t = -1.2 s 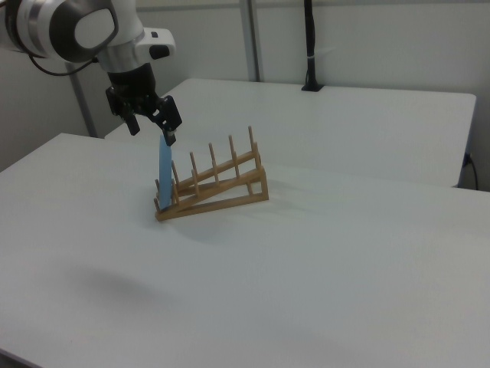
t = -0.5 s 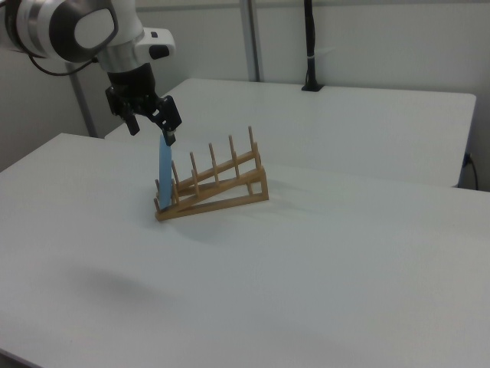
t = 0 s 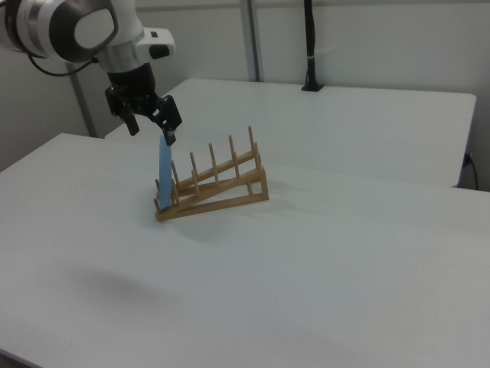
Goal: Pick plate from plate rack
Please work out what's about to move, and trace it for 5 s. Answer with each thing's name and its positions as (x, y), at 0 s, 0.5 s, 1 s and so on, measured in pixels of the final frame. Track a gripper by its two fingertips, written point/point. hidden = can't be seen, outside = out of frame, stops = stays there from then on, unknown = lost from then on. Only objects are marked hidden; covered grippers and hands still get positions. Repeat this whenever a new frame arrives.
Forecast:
blue plate: (165, 172) (165, 172) (165, 172) (165, 172) (165, 172) (165, 169) (164, 164) (160, 167) (155, 171) (162, 191) (181, 226)
gripper: (171, 143)/(138, 134) (176, 141)/(136, 140) (176, 125)/(139, 127) (171, 129)/(138, 133) (180, 152)/(151, 157) (178, 154)/(163, 156) (172, 151)/(170, 152) (170, 133)/(167, 134) (163, 139)/(160, 139) (193, 177)/(189, 177) (224, 248)/(220, 247)

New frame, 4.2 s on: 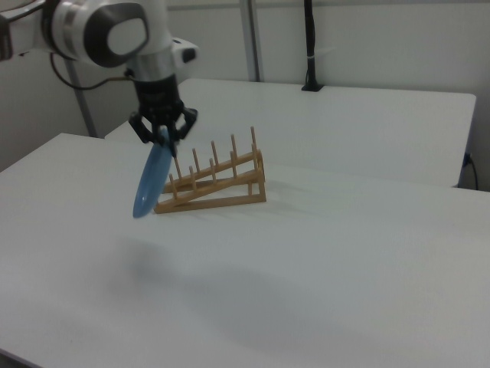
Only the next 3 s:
blue plate: (152, 173) (171, 208) (190, 243) (208, 276) (208, 280) (209, 283) (209, 286)
gripper: (174, 154)/(170, 154) (205, 217)/(201, 216) (237, 262)/(233, 262) (247, 277)/(242, 275) (269, 280)/(237, 271) (252, 211)/(213, 196) (184, 149)/(149, 132)

